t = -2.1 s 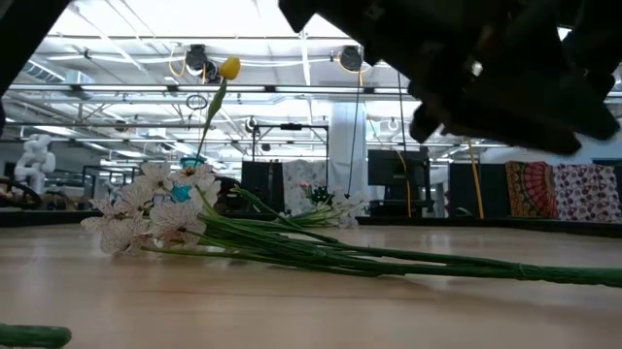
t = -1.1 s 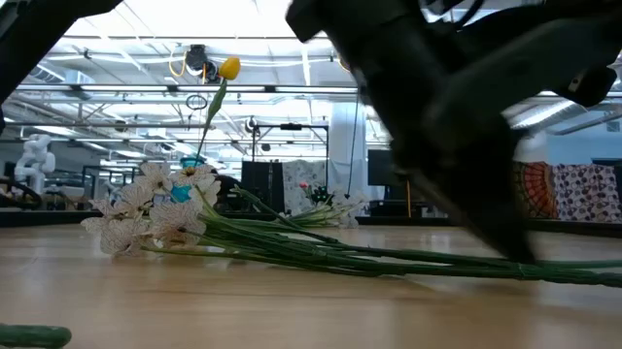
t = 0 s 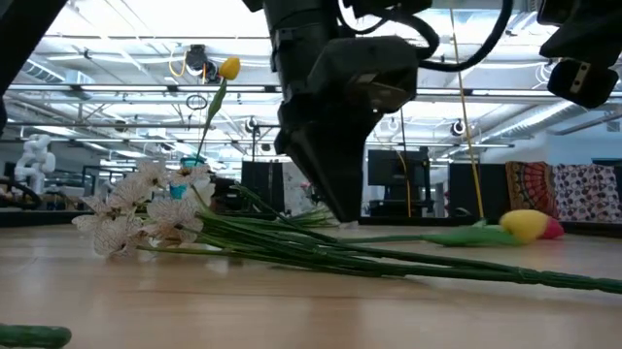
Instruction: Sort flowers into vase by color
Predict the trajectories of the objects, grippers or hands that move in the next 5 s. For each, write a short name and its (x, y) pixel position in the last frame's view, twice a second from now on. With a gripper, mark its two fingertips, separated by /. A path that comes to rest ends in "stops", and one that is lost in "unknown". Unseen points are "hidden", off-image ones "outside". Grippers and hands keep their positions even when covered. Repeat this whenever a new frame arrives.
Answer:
yellow tulip: (466, 233) (466, 233) (466, 233) (466, 220) (383, 107) (279, 39) (217, 13) (205, 26) (196, 57) (199, 72) (202, 85)
robot's left gripper: (343, 214)/(350, 213) (412, 204)/(429, 200) (407, 235)/(423, 235) (394, 217)/(395, 217) (343, 112)/(343, 112) (265, 25)/(265, 25) outside (212, 32)/(212, 32) (197, 72)/(197, 72) (203, 84)/(203, 84) (210, 109)/(212, 109)
robot's right gripper: (543, 54)/(543, 54) (543, 53)/(543, 53) (542, 54)/(542, 54) (538, 55)/(538, 55) (533, 59)/(533, 59) (513, 65)/(513, 65) (508, 69)/(508, 69) (508, 70)/(508, 70) (498, 69)/(498, 69) (494, 68)/(494, 68) (493, 68)/(493, 68)

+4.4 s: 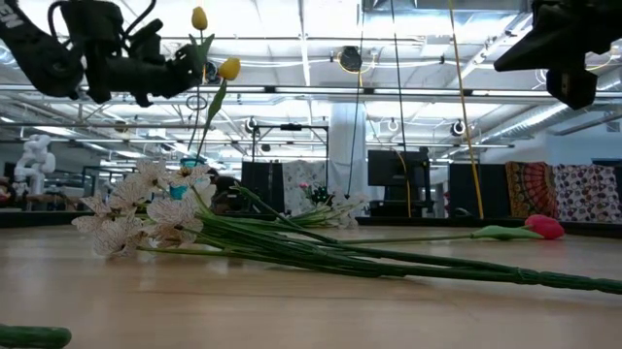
yellow tulip: (198, 70) (201, 83) (204, 96) (207, 109) (212, 125) (218, 125) stops
robot's left gripper: (202, 80)/(202, 80) (210, 106)/(211, 105) (211, 125)/(212, 124) (203, 131)/(205, 130) (195, 138)/(207, 133) (182, 106)/(196, 101) (164, 120)/(176, 114) (200, 114)/(204, 109) (261, 105)/(263, 102) (265, 124)/(267, 122) (271, 123)/(283, 114)
robot's right gripper: (495, 68)/(495, 68) (493, 68)/(493, 68) (492, 69)/(492, 69) (491, 69)/(491, 69) (491, 69)/(491, 69) (485, 72)/(485, 72) (483, 80)/(483, 80) (491, 85)/(491, 85) stops

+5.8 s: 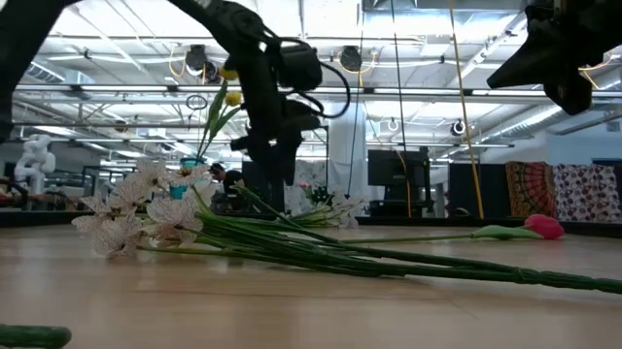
small white flower bunch: (319, 213) (319, 213) (315, 213) (335, 197) (294, 56) (243, 29) (192, 21) (196, 45) (204, 58) (212, 68) (216, 79)
robot's left gripper: (278, 185)/(290, 184) (267, 217)/(278, 219) (271, 228)/(277, 229) (297, 197)/(298, 197) (284, 72)/(285, 72) (244, 20)/(245, 19) outside (197, 61)/(198, 61) (204, 95)/(205, 95) (209, 77)/(209, 77) (211, 100)/(212, 100)
robot's right gripper: (489, 85)/(489, 85) (489, 87)/(489, 87) (488, 87)/(488, 87) (490, 89)/(490, 89) (497, 97)/(497, 97) (496, 98)/(496, 98) (491, 97)/(491, 97) stops

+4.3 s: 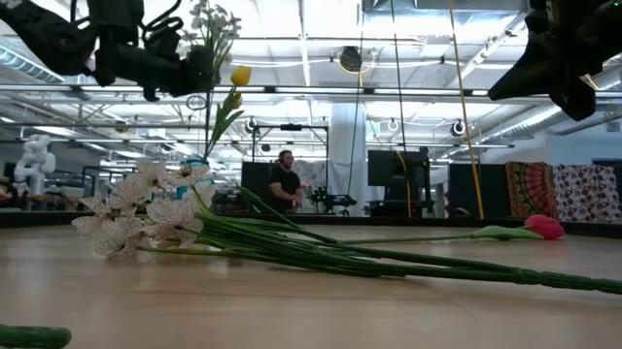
small white flower bunch: (210, 64) (214, 74) (218, 85) (219, 92) (217, 97) stops
robot's left gripper: (213, 86)/(213, 86) (207, 84)/(208, 84) (214, 118)/(215, 118) (211, 123)/(217, 124) (206, 129)/(214, 129) (195, 116)/(202, 114) (206, 115)/(209, 113) (211, 120)/(212, 120) (211, 131)/(211, 130) (211, 131)/(211, 131) (207, 134)/(208, 133)
robot's right gripper: (489, 96)/(489, 96) (488, 96)/(488, 96) (487, 95)/(487, 95) (488, 95)/(488, 95) (488, 96)/(488, 96) (488, 96)/(488, 96) (488, 96)/(488, 96) (466, 100)/(466, 100) (448, 128)/(448, 128) (472, 152)/(472, 152) (520, 186)/(523, 186)

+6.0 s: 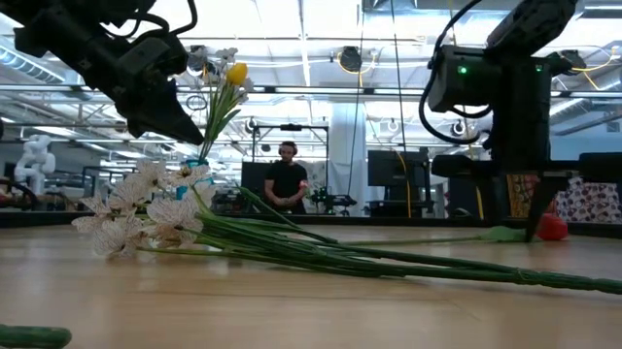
pink tulip: (496, 234) (508, 161) (520, 88) (530, 30) hidden hidden hidden hidden hidden hidden hidden
robot's left gripper: (202, 140)/(203, 139) (203, 140)/(203, 139) (211, 126)/(211, 124) (206, 120)/(206, 119) (206, 120)/(206, 118) (206, 120)/(206, 118) (206, 120)/(206, 118) (206, 120)/(206, 118) (198, 114)/(198, 112) (202, 98)/(201, 96) (202, 98)/(202, 95)
robot's right gripper: (503, 244)/(528, 247) (484, 225)/(485, 225) (461, 134)/(461, 134) (503, 10)/(503, 10) outside outside outside outside outside stops

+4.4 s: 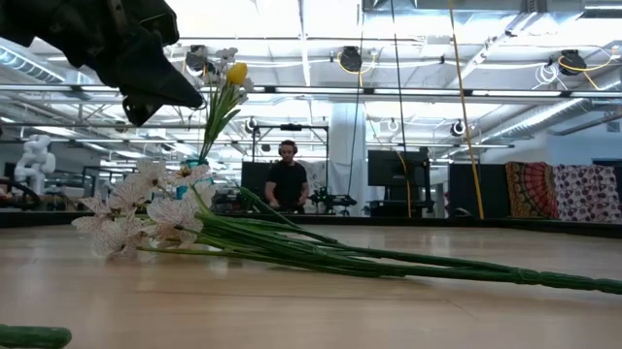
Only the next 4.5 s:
robot's left gripper: (200, 101)/(200, 98) (202, 98)/(202, 95) (202, 98)/(202, 96) (202, 98)/(202, 96) (202, 98)/(202, 96) (203, 99)/(202, 97) (203, 99)/(203, 97) (200, 100)/(200, 98) (195, 107)/(195, 107) (190, 129)/(190, 128)
robot's right gripper: outside outside outside outside outside outside (386, 7)/(386, 7) (394, 96)/(394, 96) (434, 151)/(434, 151) (436, 161)/(436, 161)

